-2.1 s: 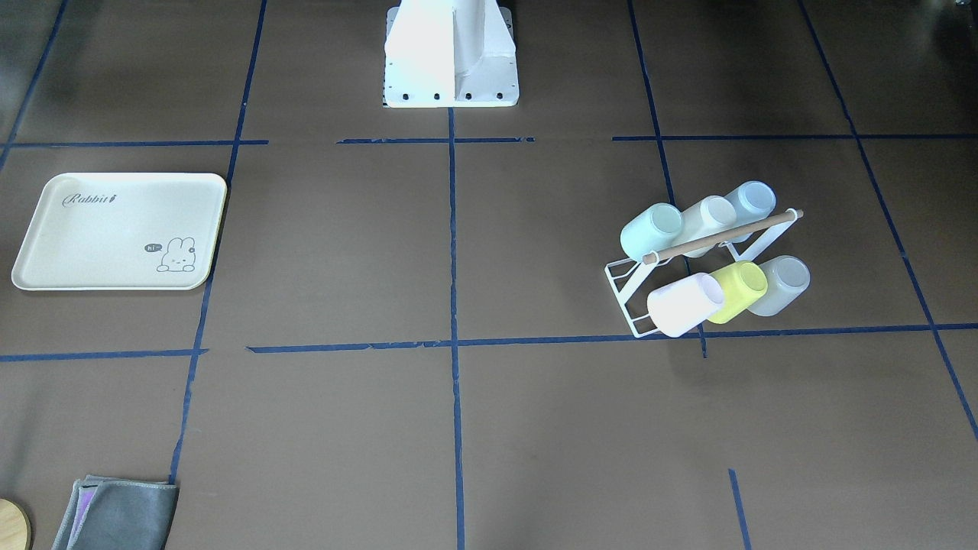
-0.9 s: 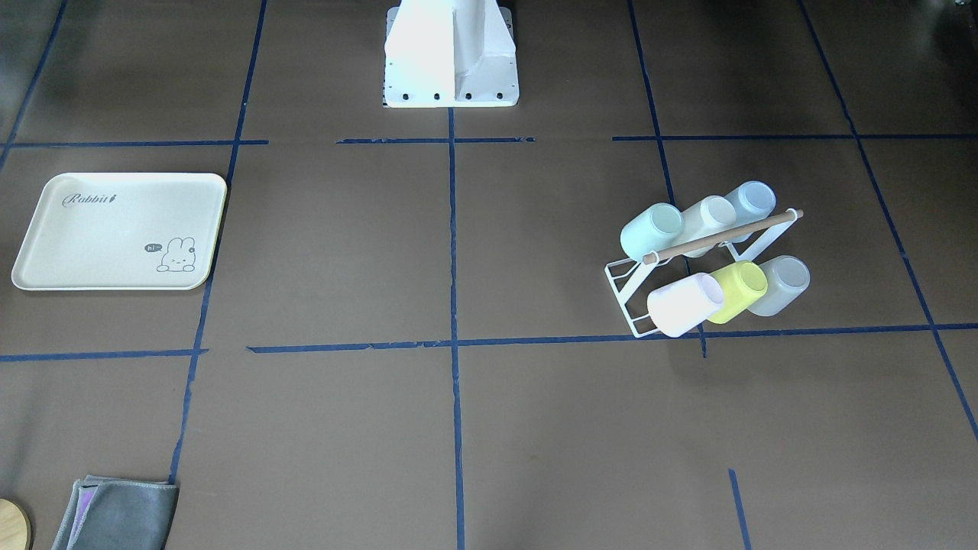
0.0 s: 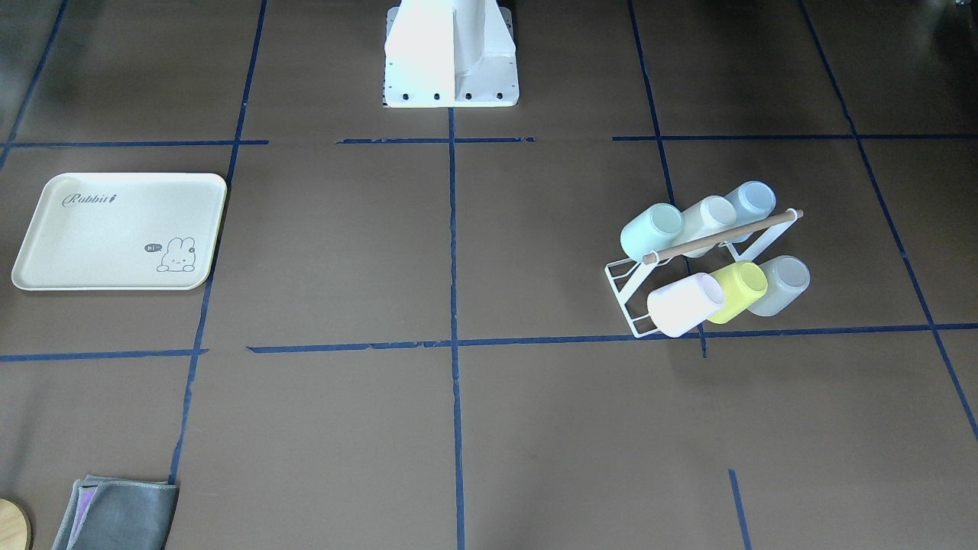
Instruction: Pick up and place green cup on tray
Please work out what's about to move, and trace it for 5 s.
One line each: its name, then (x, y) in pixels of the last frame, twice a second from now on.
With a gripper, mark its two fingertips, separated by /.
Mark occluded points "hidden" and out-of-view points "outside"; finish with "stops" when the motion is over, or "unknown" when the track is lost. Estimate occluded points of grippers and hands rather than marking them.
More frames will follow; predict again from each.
robot's right gripper: outside outside outside outside outside (10, 225)/outside (27, 229)/outside (24, 231)/outside (23, 232)/outside (13, 234)/(3, 234) (15, 233)/(12, 233)

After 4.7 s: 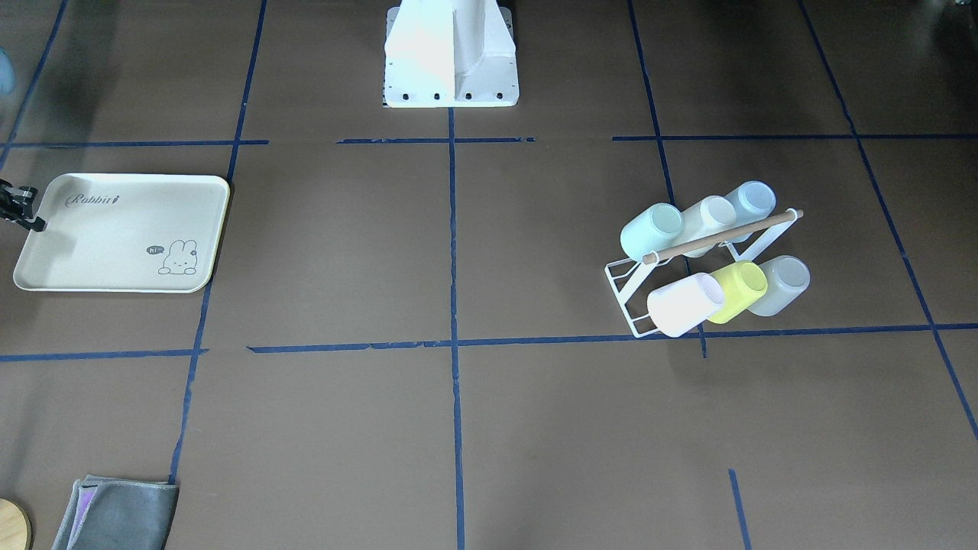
white rabbit tray: (124, 232) (118, 226) (113, 220) (135, 231) (245, 231) (412, 219) (445, 226) (457, 237) stops
robot's right gripper: (11, 233)/(8, 233) (16, 231)/(13, 232) outside (30, 236)/(28, 237) (201, 224)/(198, 225) (323, 217)/(320, 218) (358, 223)/(355, 224) (365, 231)/(361, 232) (377, 226)/(337, 233) (307, 231)/(244, 235) (178, 248)/(99, 257)

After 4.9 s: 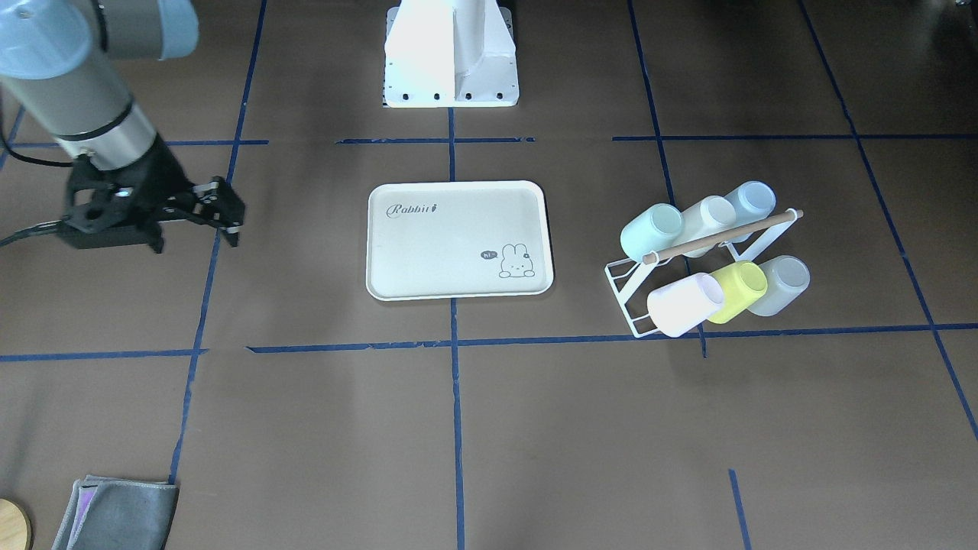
robot's left gripper: outside outside outside/(919, 103) (931, 129)/(847, 115) (843, 130)/(805, 121) (743, 138)/(755, 122) (682, 173)/(721, 149) (656, 192)/(700, 167) (631, 215)/(676, 191) (622, 235)/(668, 212) (633, 250)/(678, 225)
robot's right gripper: (215, 245)/(140, 252) (84, 247)/outside outside outside outside outside outside outside stops

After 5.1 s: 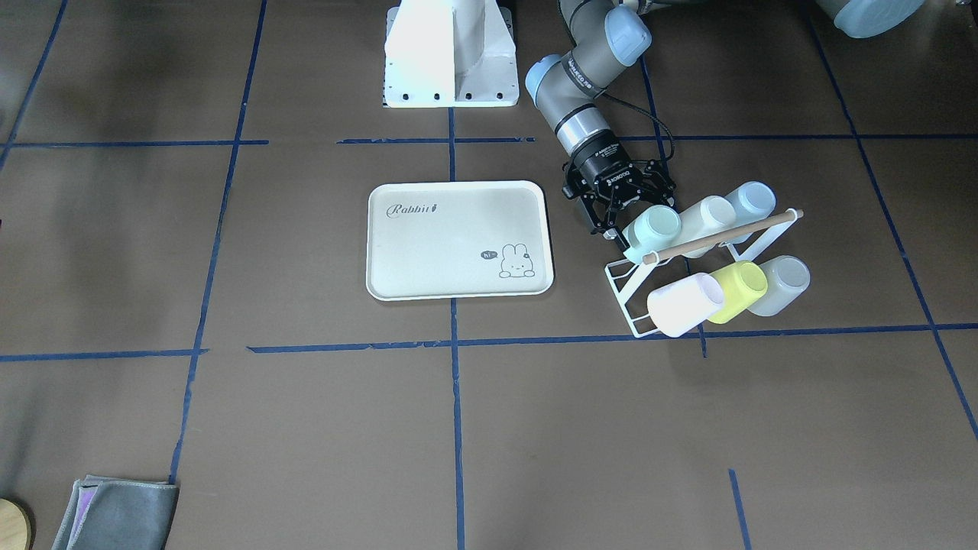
pale green cup: (651, 234) (654, 235) (656, 237) (659, 238) (663, 237) (666, 237) (666, 234) (664, 228) (661, 221) (656, 196) (650, 164)
robot's left gripper: (634, 253)/(679, 228) (638, 263)/(682, 238) (647, 268)/(692, 242) (656, 269)/(691, 248) (666, 271)/(697, 252) (666, 268)/(697, 249) (666, 266)/(697, 247) (660, 260)/(692, 242) (661, 246)/(693, 228) (671, 228)/(704, 210) (695, 185)/(724, 172)

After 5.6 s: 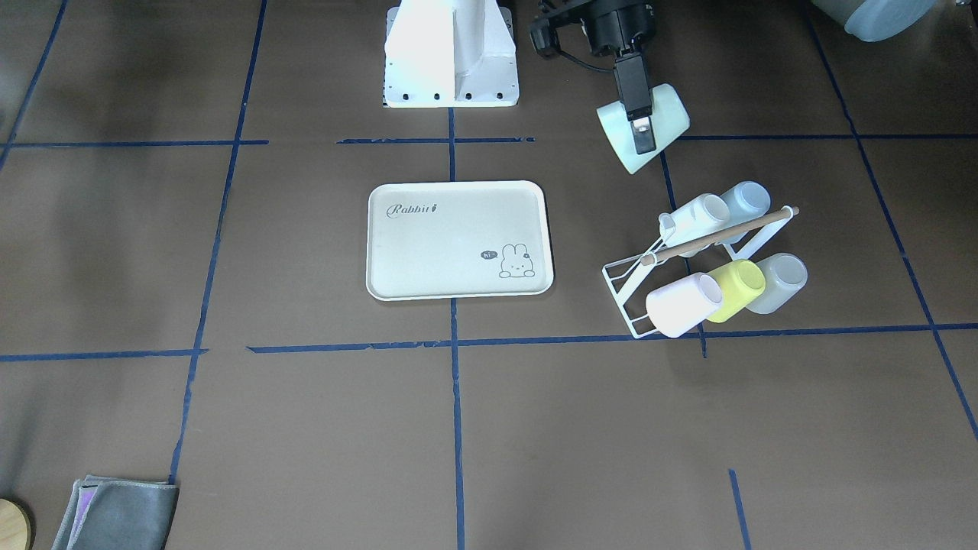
pale green cup: (643, 127) (576, 152) (510, 178) (484, 194) (474, 208) (464, 221) (461, 227) (459, 230) stops
robot's left gripper: (656, 150)/(651, 151) (578, 162)/(549, 158) (513, 206)/(478, 193) (485, 232)/(450, 213) (474, 243)/(440, 222) (469, 254)/(437, 234) (469, 262)/(437, 243) (465, 264)/(433, 245) (465, 262)/(432, 243) stops

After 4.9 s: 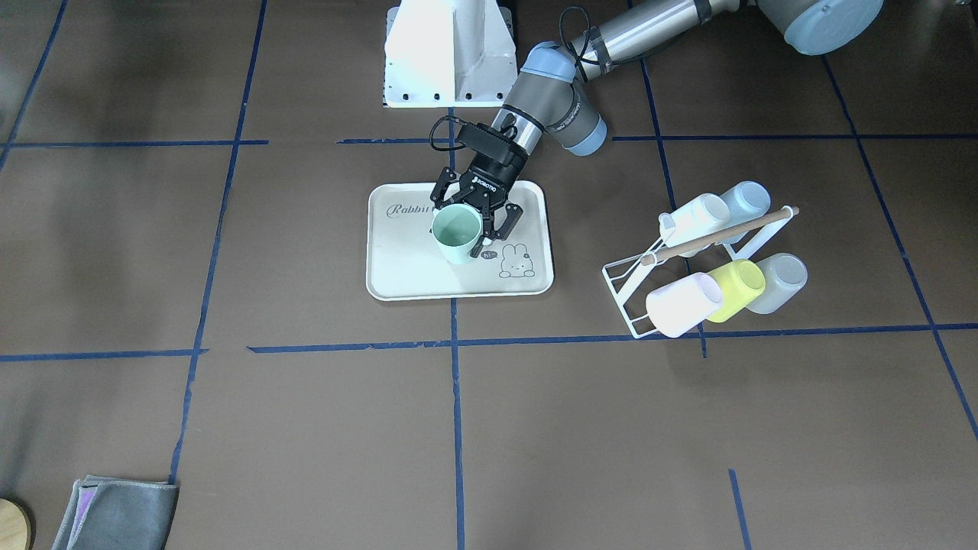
robot's left gripper: (468, 261)/(429, 239) (472, 260)/(426, 233) (464, 252)/(416, 223) (459, 238)/(406, 207) (510, 269)/(446, 237) (694, 315)/(616, 278) outside/(899, 259) outside outside outside outside

